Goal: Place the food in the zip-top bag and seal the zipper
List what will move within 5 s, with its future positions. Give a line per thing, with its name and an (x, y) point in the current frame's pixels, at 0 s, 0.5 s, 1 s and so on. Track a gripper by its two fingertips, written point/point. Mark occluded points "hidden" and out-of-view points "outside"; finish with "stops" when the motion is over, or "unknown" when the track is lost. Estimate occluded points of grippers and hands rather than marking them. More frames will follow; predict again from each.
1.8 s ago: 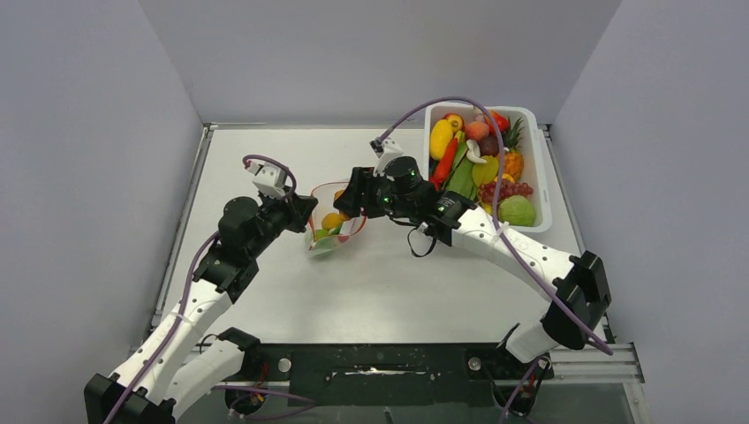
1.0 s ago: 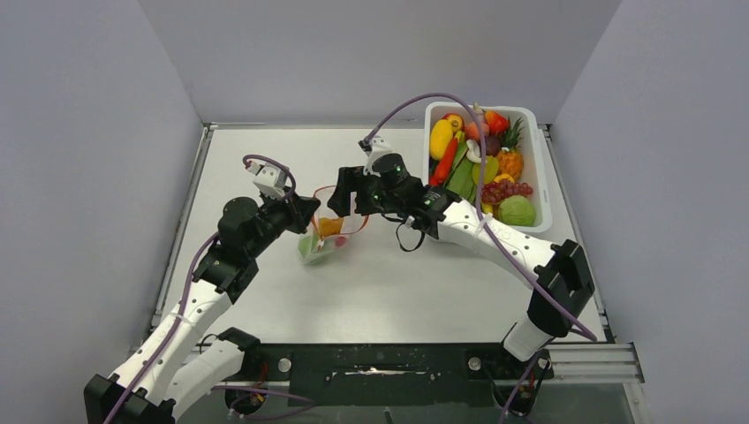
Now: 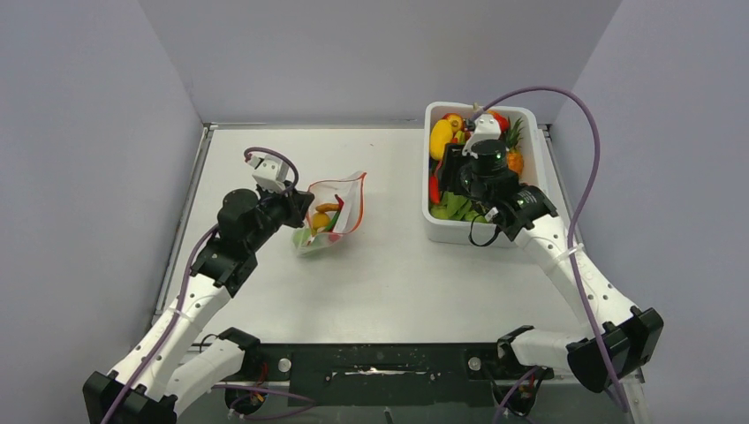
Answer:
bunch of red grapes: hidden (506, 191) (506, 191) (505, 191) (504, 191) (502, 190) (500, 189) (493, 186) (488, 181) (474, 169) (429, 167)
robot's right gripper: (441, 172)/(456, 172) (492, 171)/(507, 173) (502, 169)/(519, 173) (495, 162)/(515, 167) (511, 167)/(525, 183) (514, 172)/(525, 191) (516, 180)/(520, 186) (509, 170)/(509, 170) (493, 157)/(493, 158) (485, 142)/(485, 142) (428, 142)/(429, 142)

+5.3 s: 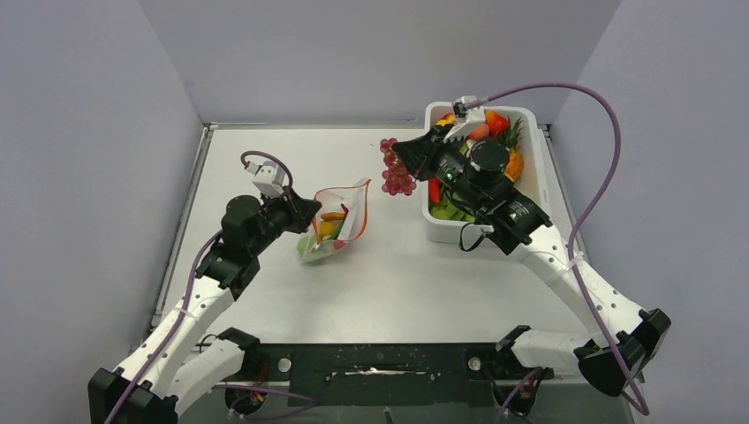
bunch of red grapes: (397, 169) (343, 195) (334, 205) (337, 216) (334, 219) (331, 220) stops
robot's right gripper: (395, 145)/(395, 145) (337, 174)/(337, 174) (333, 188)/(333, 187) (334, 196)/(335, 196) (336, 204)/(343, 202) (348, 202)/(363, 197) (434, 181)/(451, 181) (508, 194)/(531, 201) (505, 201)/(537, 210) (502, 202)/(536, 212) (505, 204)/(530, 211)

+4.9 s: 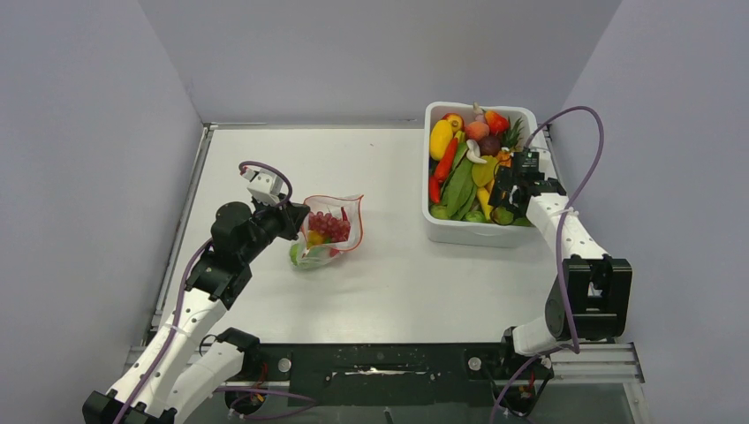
bunch of red grapes: (329, 225) (329, 225) (329, 225) (329, 225) (329, 226) (330, 230) (327, 233) (329, 237) (330, 240) (330, 238) (328, 228)
pale green cabbage: (511, 212) (509, 212) (511, 202) (468, 186) (408, 184) (354, 198) (342, 208) (336, 215) (335, 223) (333, 232) (328, 245)
red carrot with green stem: (338, 235) (338, 235) (338, 235) (338, 235) (337, 239) (335, 250) (329, 254) (332, 255) (334, 259) (335, 261) hidden
robot's right gripper: (503, 204)/(533, 211) (506, 205)/(529, 211) (503, 198)/(525, 202) (472, 176)/(495, 177) (399, 183)/(418, 177) (353, 199)/(369, 191) (340, 207)/(356, 199) (337, 214)/(352, 204) (335, 223)/(350, 212) (334, 233)/(353, 219) (344, 231)/(366, 208)

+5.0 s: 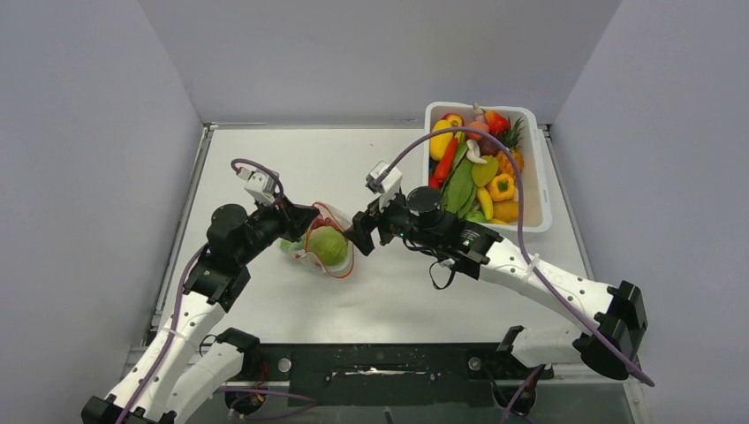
clear zip-top bag with red zipper: (321, 240) (328, 243) (335, 246) (350, 243) (367, 239) (383, 236) (390, 234) (389, 236) (385, 239) (379, 245) (378, 249)
bunch of red grapes: (328, 227) (334, 228) (340, 229) (353, 227) (373, 223) (389, 221) (398, 220) hidden hidden hidden hidden
pale green cabbage: (328, 246) (335, 250) (343, 253) (356, 250) (371, 246) (386, 244) (392, 243) (392, 244) (387, 248) (382, 255) (379, 262)
small round green fruit: (290, 244) (302, 245) (313, 247) (321, 248) (339, 246) (358, 240) (363, 238) (360, 248) (351, 265) (349, 272) (349, 275)
robot's left gripper: (318, 209)/(318, 209) (327, 211)/(327, 211) (333, 215)/(333, 215) (334, 214)/(334, 214) (334, 216)/(336, 219) (335, 246)/(340, 260) (356, 249)/(359, 262) (362, 244)/(365, 253) (357, 243)/(357, 243) (354, 247)/(354, 247) (354, 253)/(354, 253)
robot's right gripper: (346, 231)/(367, 208) (361, 232)/(367, 221) (350, 236)/(353, 230) (351, 235)/(362, 216) (379, 211)/(379, 211) (401, 202)/(401, 202) (408, 201)/(408, 201) (412, 200)/(412, 200) (412, 202)/(424, 196) (364, 242)/(366, 233) (354, 257)/(354, 246)

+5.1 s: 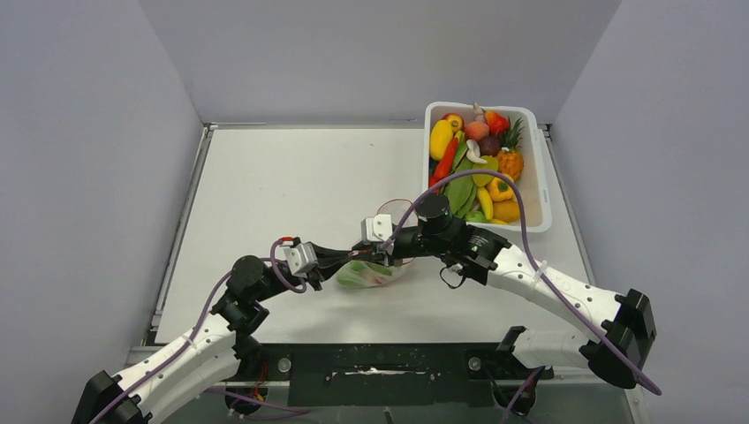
clear zip-top bag with red zipper: (378, 249) (379, 248) (379, 250) (378, 252) (373, 255) (369, 261) (364, 269) (364, 253) (357, 254) (342, 238) (316, 224)
bunch of red grapes: hidden hidden hidden hidden hidden hidden (396, 293) (389, 274) (382, 278) (369, 258) (348, 237)
pale green cabbage: (379, 264) (379, 262) (382, 259) (381, 261) (378, 263) (375, 262) (378, 275) (369, 255) (364, 265) (348, 246) (323, 228)
small round green fruit: (349, 275) (348, 273) (348, 273) (347, 274) (343, 276) (341, 279) (336, 289) (331, 259) (325, 270) (312, 260) (303, 263)
red carrot with green stem: (377, 279) (377, 278) (377, 277) (376, 278) (372, 280) (368, 281) (369, 297) (361, 273) (357, 281) (344, 264) (333, 247)
robot's left gripper: (354, 254)/(354, 254) (354, 254)/(354, 254) (351, 251)/(351, 251) (354, 245)/(358, 255) (355, 249)/(355, 249) (343, 245)/(343, 245) (329, 228)/(329, 228) (313, 218)/(313, 218) (310, 217)/(310, 217) (294, 209)/(294, 209) (258, 207)/(258, 207)
robot's right gripper: (353, 255)/(352, 251) (363, 248)/(363, 246) (372, 245)/(372, 243) (368, 249)/(368, 247) (364, 251)/(364, 249) (369, 245)/(369, 243) (393, 237)/(394, 235) (421, 239)/(422, 237) (418, 232)/(419, 230) (406, 227)/(419, 204) (410, 227)/(434, 196)

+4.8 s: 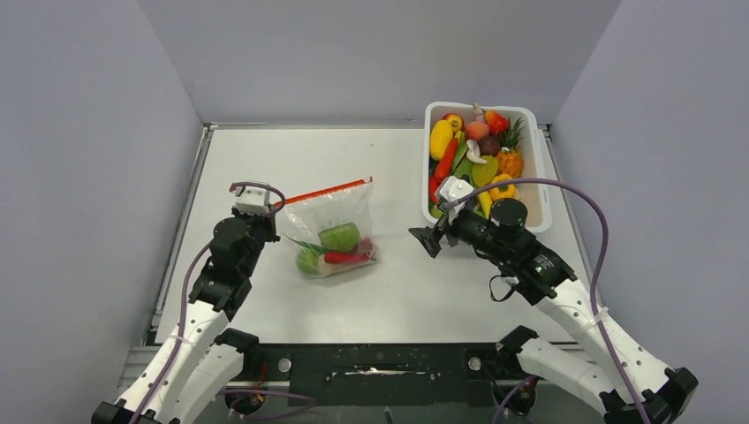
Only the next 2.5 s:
clear zip-top bag with red zipper: (331, 228) (300, 220) (287, 219) stops
bunch of red grapes: (362, 248) (331, 224) (312, 210) (305, 205) stops
pale green cabbage: (339, 237) (304, 219) (282, 210) (275, 207) stops
small round green fruit: (308, 260) (295, 261) (282, 252) stops
red carrot with green stem: (341, 257) (320, 234) (302, 218) (296, 212) stops
robot's left gripper: (273, 206)/(273, 206) (234, 209)/(234, 209) (221, 214)/(247, 206) (272, 201)/(296, 204) (279, 197)/(301, 198) (288, 200)/(310, 202)
robot's right gripper: (410, 227)/(434, 195) (410, 229)/(433, 198) (409, 219)/(438, 199) (426, 194)/(461, 196) (444, 186)/(479, 192) (444, 185)/(479, 192)

